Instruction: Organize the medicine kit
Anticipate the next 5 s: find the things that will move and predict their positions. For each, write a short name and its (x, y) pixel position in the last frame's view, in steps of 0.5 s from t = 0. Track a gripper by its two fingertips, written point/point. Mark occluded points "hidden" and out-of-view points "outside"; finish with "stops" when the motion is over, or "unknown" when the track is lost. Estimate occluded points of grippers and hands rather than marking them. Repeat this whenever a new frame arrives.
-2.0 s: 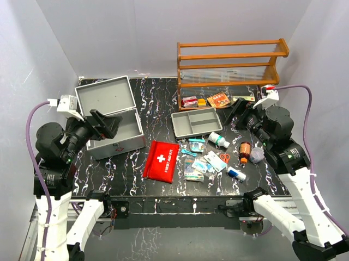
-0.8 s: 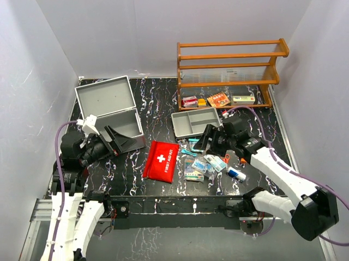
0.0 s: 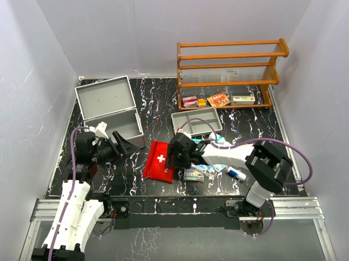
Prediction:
red first aid pouch: (161, 162) (157, 159) (162, 157) (165, 142) (157, 133) (153, 129) (152, 129) (153, 130) (154, 130) (152, 132) (145, 136)
robot's left gripper: (131, 154)/(138, 148) (132, 155)/(139, 149) (132, 156)/(140, 149) (134, 143)/(141, 137) (134, 133)/(139, 127) (138, 127)/(138, 126) (139, 125)/(139, 124) (139, 124)/(139, 124) (138, 122)/(138, 121) (140, 124)/(140, 124) (136, 129)/(136, 129)
robot's right gripper: (166, 166)/(175, 167) (169, 163)/(169, 163) (172, 159)/(172, 159) (173, 145)/(173, 145) (167, 139)/(167, 139) (165, 135)/(165, 135) (164, 135)/(164, 135) (167, 136)/(167, 136) (168, 137)/(168, 137) (166, 139)/(166, 139) (168, 139)/(178, 138)

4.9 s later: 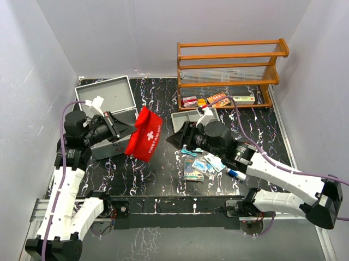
red first aid pouch: (145, 134) (142, 146) (143, 152) (145, 158) (146, 160) (146, 160) (146, 159) (146, 158) stops
colorful bandage packet: (194, 170) (194, 170) (194, 170) (194, 170) (194, 170) (194, 170) (194, 170) (192, 170) (190, 170) (189, 171) (184, 170)
robot's left gripper: (136, 128)/(136, 128) (137, 138)/(137, 138) (139, 145)/(139, 145) (139, 149)/(139, 149) (141, 159)/(146, 156) (143, 155)/(144, 155) (140, 152)/(140, 152) (143, 151)/(143, 151) stops
robot's right gripper: (168, 138)/(176, 138) (155, 140)/(166, 141) (146, 143)/(157, 144) (155, 149)/(157, 149) (153, 152)/(153, 152) (153, 151)/(153, 151) (156, 151)/(159, 151) (156, 146)/(170, 144) (194, 162)/(206, 163) (190, 174)/(194, 174) (177, 169)/(185, 168)

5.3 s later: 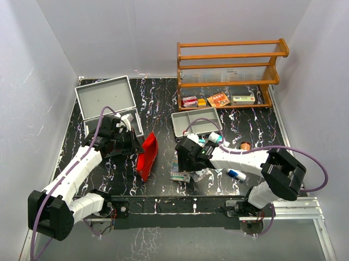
red first aid pouch: (147, 156) (145, 158) (143, 159) (141, 161) (142, 161) (146, 160) (150, 157) (152, 156) stops
colorful bandage packet: (181, 170) (181, 170) (180, 170) (180, 170) (179, 169) (173, 161) (163, 149) (157, 145) (154, 146) (154, 148) (154, 151)
robot's left gripper: (144, 151)/(144, 151) (143, 151)/(143, 151) (140, 154)/(140, 154) (137, 156)/(137, 156) (137, 156)/(137, 156) (143, 155)/(143, 155) (147, 151)/(147, 151) (149, 149)/(149, 149) stops
robot's right gripper: (180, 169)/(188, 169) (173, 169)/(181, 168) (172, 170)/(179, 169) (169, 170)/(176, 168) (173, 170)/(173, 170) (167, 160)/(167, 160) (158, 143)/(158, 143) (151, 138)/(151, 138) (155, 143)/(155, 143) (156, 146)/(156, 146) (156, 141)/(156, 141)

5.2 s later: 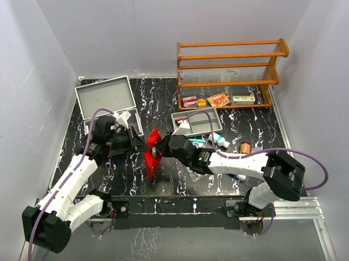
clear bag of blue wipes: (196, 170) (196, 170) (196, 170) (196, 170) (196, 170) (192, 169) (191, 168) (190, 168) (188, 167) (187, 167) (182, 161)
robot's right gripper: (156, 144)/(156, 144) (155, 146)/(159, 146) (161, 148)/(166, 149) (185, 157)/(198, 158) (191, 171)/(204, 172) (182, 173)/(192, 175) (183, 164)/(192, 165) (181, 165)/(186, 164) (182, 166)/(185, 166) (183, 167)/(183, 167) (180, 157)/(180, 157)

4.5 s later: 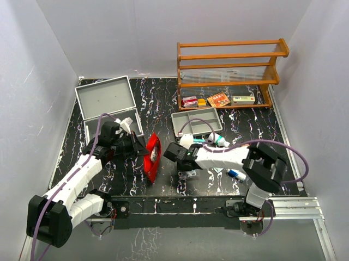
red first aid pouch: (153, 157) (155, 158) (157, 156) (157, 154) stops
clear bag of blue wipes: (187, 167) (182, 162) (170, 148) (158, 148) (158, 150) (158, 151) (160, 154) stops
robot's left gripper: (149, 152)/(149, 152) (152, 152)/(152, 152) (154, 150)/(154, 150) (154, 149)/(154, 149) (154, 149)/(154, 149) (155, 149)/(155, 149) stops
robot's right gripper: (183, 167)/(183, 167) (180, 157)/(180, 157) (169, 144)/(169, 144) (156, 141)/(156, 141) (156, 145)/(156, 145) (157, 147)/(157, 147) (161, 152)/(161, 152) (162, 148)/(162, 148) (161, 145)/(161, 145) (160, 152)/(160, 152) (159, 149)/(164, 150)

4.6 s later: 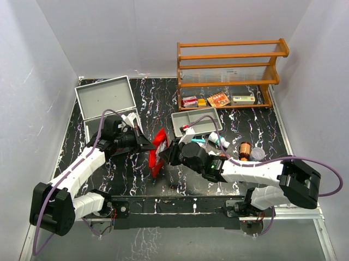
red first aid pouch: (159, 152) (158, 152) (158, 153) (158, 154) (158, 155) (158, 156) (158, 156) (157, 156) (156, 157) stops
robot's right gripper: (160, 153)/(161, 153) (158, 149)/(164, 150) (163, 153)/(165, 153) (163, 150)/(166, 151) (162, 156)/(162, 156) (159, 156)/(160, 156) (160, 144)/(170, 145) (158, 151)/(167, 152) (158, 152)/(166, 154) (165, 155)/(169, 156) (156, 152)/(168, 154)

